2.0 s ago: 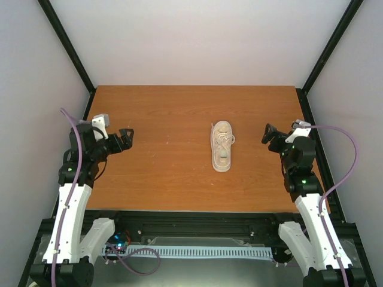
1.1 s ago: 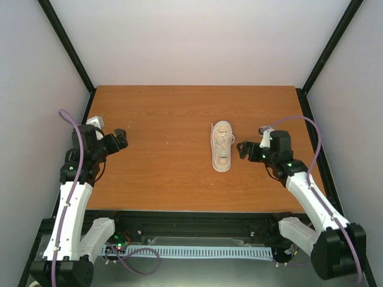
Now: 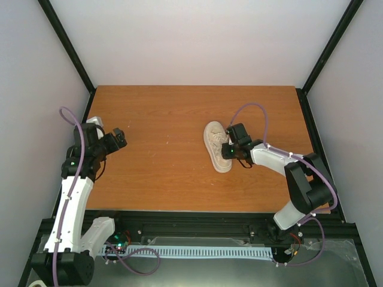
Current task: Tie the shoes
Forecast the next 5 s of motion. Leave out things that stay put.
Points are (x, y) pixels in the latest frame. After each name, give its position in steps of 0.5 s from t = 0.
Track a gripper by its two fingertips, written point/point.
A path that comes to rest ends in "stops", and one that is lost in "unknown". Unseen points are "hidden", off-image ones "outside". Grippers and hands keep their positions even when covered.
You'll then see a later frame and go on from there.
beige lace-up sneaker: (218, 146) (219, 133) (233, 126) (219, 146) (205, 163) (199, 171) (199, 171) (200, 171) (204, 171) (210, 171) (211, 172)
robot's left gripper: (101, 142)/(122, 133) (105, 144)/(126, 135) (105, 142)/(126, 134) (104, 143)/(125, 135) (106, 146)/(127, 137) (119, 142)/(137, 134) (168, 171)/(184, 168) (180, 175)/(196, 172) (187, 173)/(202, 171) (199, 171)/(214, 172) (184, 153)/(201, 159)
robot's right gripper: (226, 150)/(227, 150) (231, 137)/(231, 137) (244, 133)/(244, 133) (219, 166)/(219, 166) (202, 170)/(217, 168) (216, 163)/(237, 162) (227, 161)/(245, 165) (232, 161)/(245, 163) (233, 156)/(233, 156) (242, 157)/(242, 157) (243, 146)/(243, 146)

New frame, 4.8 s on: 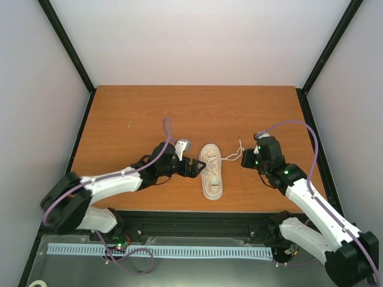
beige lace-up sneaker: (211, 172) (211, 172) (211, 172) (207, 175) (201, 180) (195, 186) (194, 186) (193, 187) (193, 187) (194, 187) (196, 189)
robot's left gripper: (190, 160)/(206, 165) (192, 159)/(207, 165) (213, 161)/(219, 165) (208, 165)/(208, 165) (196, 173)/(196, 173) (195, 176)/(196, 176) (194, 178)/(195, 178) (194, 178)/(194, 178) (174, 177)/(192, 179) (168, 182)/(185, 181) (183, 170)/(199, 172)
robot's right gripper: (244, 153)/(244, 153) (241, 146)/(241, 146) (241, 147)/(241, 147) (243, 151)/(243, 151) (237, 173)/(237, 173) (238, 168)/(255, 176) (222, 162)/(236, 164) (214, 154)/(223, 154) (221, 154)/(222, 154) (243, 144)/(243, 144) (249, 145)/(250, 145)

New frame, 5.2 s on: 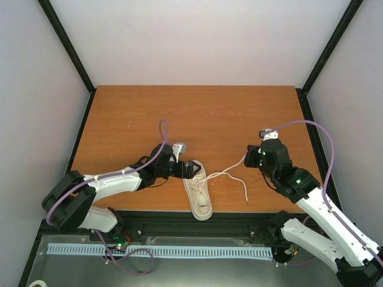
robot's left gripper: (184, 165)/(200, 168) (174, 152)/(192, 158) (157, 135)/(178, 142) (152, 139)/(174, 147) (150, 139)/(172, 147) (149, 139)/(171, 147) (148, 138)/(170, 147) (147, 139)/(170, 147) (163, 146)/(183, 152) (200, 161)/(212, 172) (215, 166)/(220, 171)
robot's right gripper: (249, 147)/(249, 147) (237, 159)/(245, 161) (237, 178)/(255, 183) (239, 187)/(250, 190) (242, 182)/(242, 182) (222, 142)/(233, 143) (231, 162)/(245, 165) (234, 167)/(243, 169) (236, 158)/(237, 158) (231, 136)/(231, 136) (229, 136)/(230, 136)

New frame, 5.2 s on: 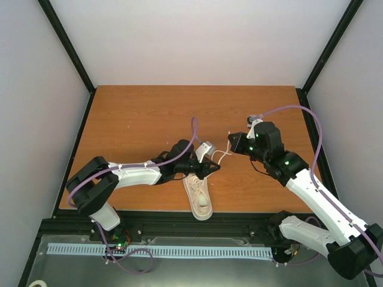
robot's left gripper: (219, 167)/(220, 167) (200, 166)/(200, 166) (193, 169)/(193, 169) (192, 170)/(192, 170) (191, 170)/(192, 171) (191, 171)/(192, 171) (196, 172)/(196, 172) (204, 170)/(205, 171) (204, 167)/(206, 168) (208, 166)/(211, 168) (209, 163)/(214, 165)
robot's right gripper: (229, 136)/(229, 136) (210, 143)/(210, 143) (208, 143)/(223, 144) (214, 156)/(229, 157) (206, 151)/(222, 152) (207, 149)/(220, 150) (218, 153)/(218, 153) (213, 144)/(213, 144) stops

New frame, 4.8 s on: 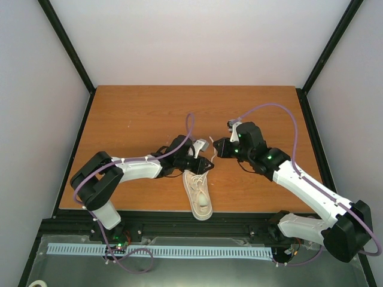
robot's left gripper: (209, 164)/(213, 166) (210, 164)/(213, 165) (203, 170)/(204, 170) (197, 170)/(197, 170) (196, 172)/(196, 172) (197, 175)/(197, 176) (195, 177)/(195, 177) (196, 176)/(196, 176) (197, 177)/(197, 177) (197, 174)/(198, 175) (197, 173)/(198, 173)
robot's right gripper: (214, 144)/(214, 144) (214, 144)/(214, 144) (207, 146)/(208, 146) (188, 147)/(196, 147) (191, 155)/(202, 148) (186, 167)/(191, 157) (189, 172)/(195, 161) (190, 175)/(195, 162) (187, 180)/(189, 167) (189, 184)/(191, 174) (191, 184)/(192, 178)

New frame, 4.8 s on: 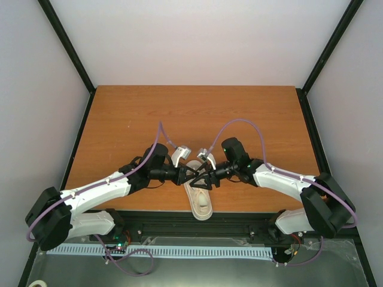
robot's left gripper: (197, 173)/(198, 174) (197, 173)/(198, 173) (186, 166)/(198, 172) (191, 171)/(197, 177) (194, 175)/(199, 179) (195, 174)/(198, 177) (195, 176)/(198, 180) (199, 176)/(199, 177) (192, 172)/(193, 173) (189, 175)/(189, 175) (189, 174)/(189, 174)
robot's right gripper: (190, 185)/(192, 177) (193, 181)/(193, 181) (195, 179)/(195, 179) (198, 173)/(198, 173) (198, 173)/(198, 173) (198, 173)/(198, 173) (197, 172)/(197, 172) (197, 172)/(197, 172) (196, 172)/(202, 169) (204, 184)/(213, 181) (205, 184)/(209, 181)

